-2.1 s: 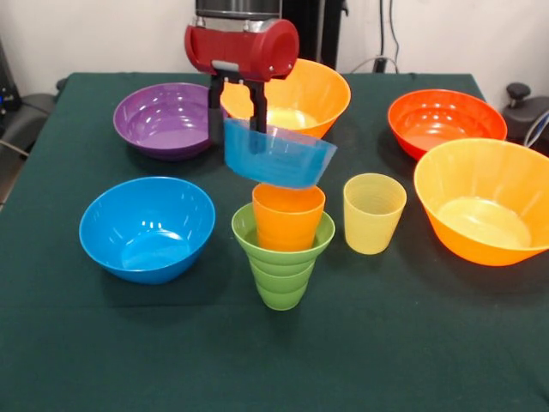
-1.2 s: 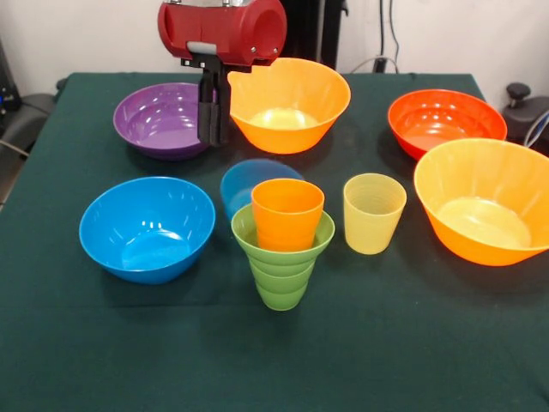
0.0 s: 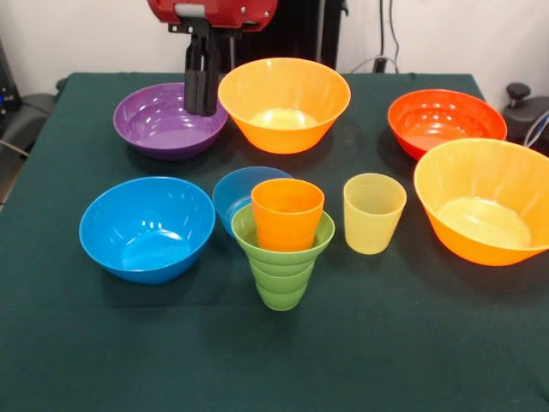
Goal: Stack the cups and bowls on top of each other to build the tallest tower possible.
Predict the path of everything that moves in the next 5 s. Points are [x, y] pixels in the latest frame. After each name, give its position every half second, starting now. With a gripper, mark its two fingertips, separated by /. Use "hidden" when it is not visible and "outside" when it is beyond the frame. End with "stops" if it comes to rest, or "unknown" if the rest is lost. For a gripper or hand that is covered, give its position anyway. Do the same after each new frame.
gripper: [198, 121]/[198, 121] [218, 99]/[185, 91] [187, 70]/[162, 61] [144, 60]/[127, 49] [153, 79]/[135, 68] [186, 105]/[166, 96] [194, 115]/[174, 105] [194, 134]/[175, 124] [211, 153]/[190, 143] [243, 168]/[220, 159] [251, 172]/[228, 163]

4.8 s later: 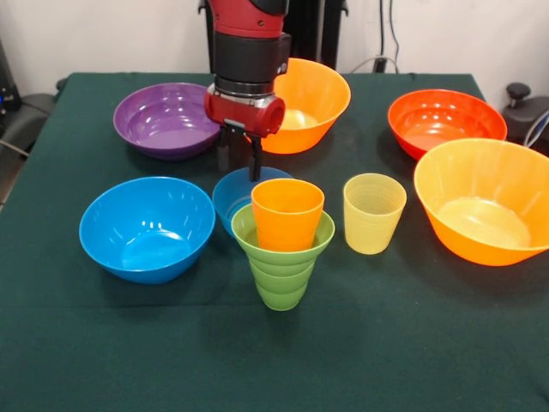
translucent blue bowl: [255, 204] [260, 194] [256, 182] [246, 179] [245, 187] [233, 169] [223, 115] [212, 72] [193, 39] [142, 36] [174, 61]
gripper: [251, 171]/[228, 162] [247, 172]/[225, 163] [236, 172]/[215, 162] [227, 170]/[222, 167] [219, 171]/[217, 170] [202, 152]/[202, 152] [189, 90]/[189, 90] [177, 44]/[177, 44] [158, 7]/[158, 7] outside [83, 7]/[83, 7]

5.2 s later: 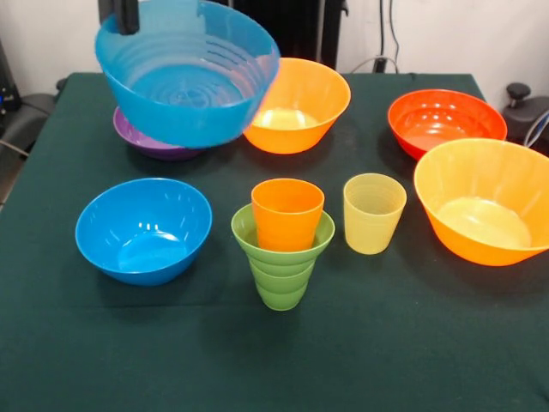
translucent blue bowl: [187, 71] [188, 124] [141, 172] [151, 184] [174, 170] [190, 154] [220, 149] [245, 157] [264, 161] [270, 156] [269, 154]
gripper: [102, 20]/[102, 20] [124, 75]/[124, 75] [76, 128]/[76, 128] [85, 149]/[85, 149] [108, 135]/[108, 135] [120, 118]/[120, 118] [144, 107]/[144, 107] [175, 113]/[175, 113] [191, 120]/[191, 120] [201, 116]/[201, 116] [202, 109]/[202, 109]

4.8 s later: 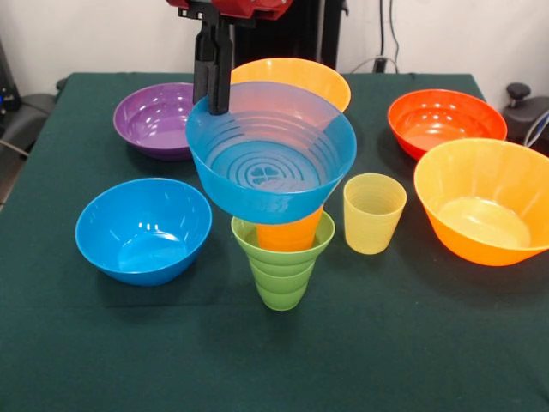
translucent blue bowl: [270, 152] [266, 157] [288, 160] [300, 162] [303, 164] [302, 166] [296, 169] [294, 171] [292, 172] [288, 170] [285, 169]
gripper: [203, 112]/[203, 112] [198, 113]/[198, 113] [215, 117]/[215, 117] [225, 120]/[225, 120] [235, 122]/[235, 122] [235, 125]/[235, 125] [233, 128]/[233, 128] [229, 131]/[229, 131] [231, 131]/[231, 131] [230, 129]/[230, 129] [227, 128]/[227, 128]

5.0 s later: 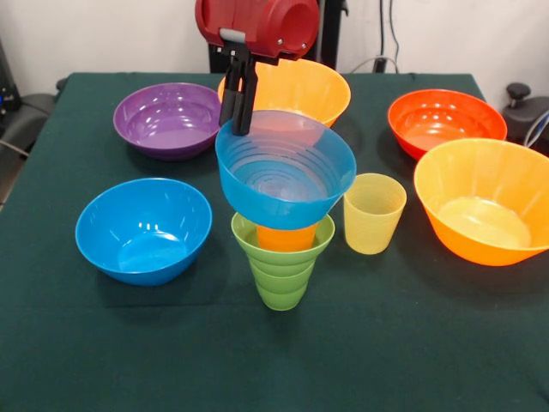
translucent blue bowl: [285, 169] [280, 171] [277, 173] [282, 177] [291, 182] [298, 187] [305, 187] [322, 184] [317, 182] [292, 175] [268, 168]
gripper: [227, 128]/[227, 128] [224, 129]/[224, 129] [221, 131]/[221, 131] [223, 134]/[223, 134] [231, 140]/[231, 140] [242, 149]/[242, 149] [251, 151]/[251, 151] [266, 150]/[266, 150] [270, 147]/[270, 147] [248, 143]/[248, 143] [225, 134]/[225, 134]

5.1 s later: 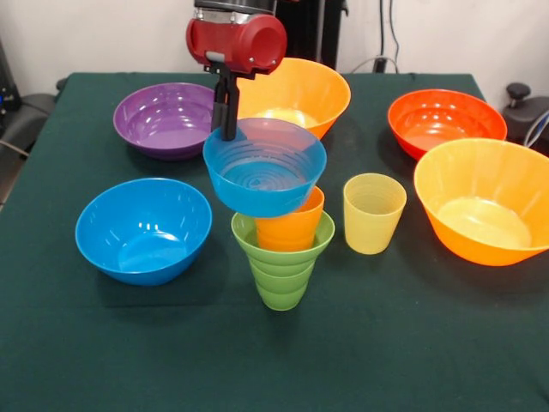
translucent blue bowl: [264, 167] [267, 168] [271, 169] [273, 169] [271, 170] [285, 171] [293, 172] [297, 173] [294, 174] stops
gripper: [222, 134]/[222, 134] [218, 131]/[218, 131] [226, 134]/[226, 134] [227, 135]/[227, 135] [224, 135]/[224, 135] [235, 136]/[235, 136] [248, 137]/[248, 137] [249, 139]/[249, 139] [246, 140]/[246, 140] [242, 140]/[242, 140] [241, 140]/[241, 140]

